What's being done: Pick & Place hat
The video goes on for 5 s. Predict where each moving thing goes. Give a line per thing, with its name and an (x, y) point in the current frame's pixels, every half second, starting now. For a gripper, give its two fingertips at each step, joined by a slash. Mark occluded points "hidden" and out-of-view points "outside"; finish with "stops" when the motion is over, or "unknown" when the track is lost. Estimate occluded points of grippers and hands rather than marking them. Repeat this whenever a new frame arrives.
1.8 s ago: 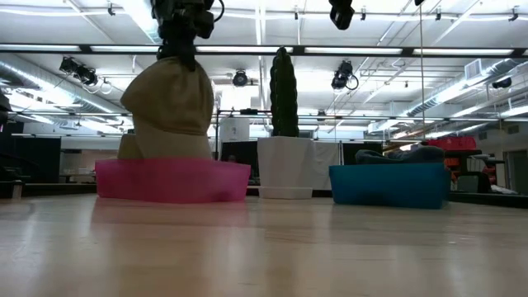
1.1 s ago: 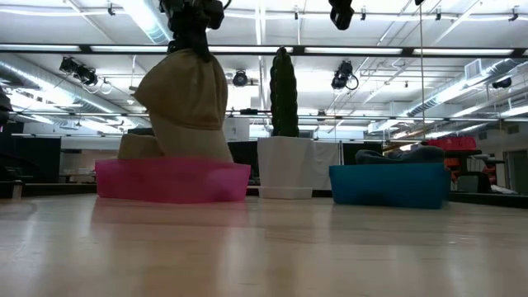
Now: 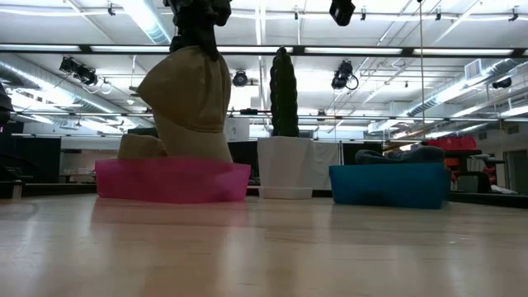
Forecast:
tan baseball cap: (182, 121) (182, 127) (175, 138) (169, 149) (167, 153) stops
robot's left gripper: (213, 60)/(214, 58) (217, 74)/(218, 72) (205, 91)/(207, 90) (174, 133)/(175, 133) (170, 150)/(172, 151) (180, 134)/(189, 134) (179, 79)/(192, 67) (210, 37)/(217, 13) (217, 32)/(219, 18) (217, 25)/(217, 24) (202, 38)/(202, 38)
robot's right gripper: outside outside outside outside outside outside outside/(336, 5) outside/(374, 25) (394, 14)/(394, 16) (407, 27)/(407, 28) (407, 27)/(407, 27)

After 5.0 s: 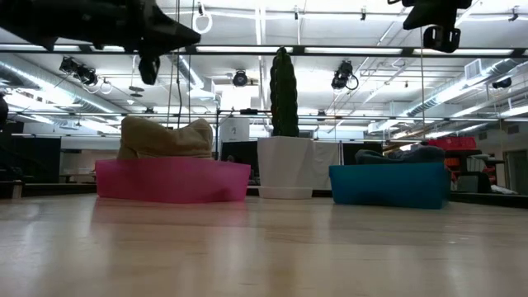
robot's left gripper: (202, 38)/(202, 38) (159, 19)/(159, 19) (136, 14)/(136, 14) (142, 44)/(142, 44) (145, 58)/(145, 57) (145, 79)/(145, 79) (145, 77)/(145, 77) stops
robot's right gripper: (407, 27)/(407, 27) (405, 30)/(405, 30) (405, 29)/(406, 31) (406, 30)/(406, 31) (406, 30)/(406, 31) (408, 30)/(408, 31) (420, 33)/(420, 34) outside outside outside outside

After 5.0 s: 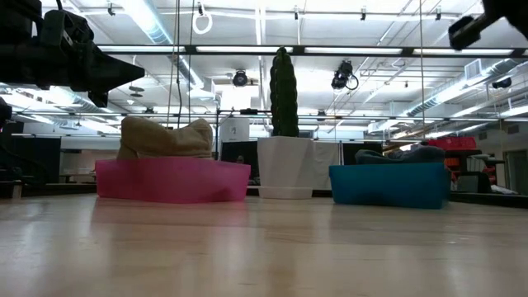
robot's right gripper: outside (446, 6)/(445, 7) (433, 58)/(433, 59) (426, 67)/(426, 67) stops

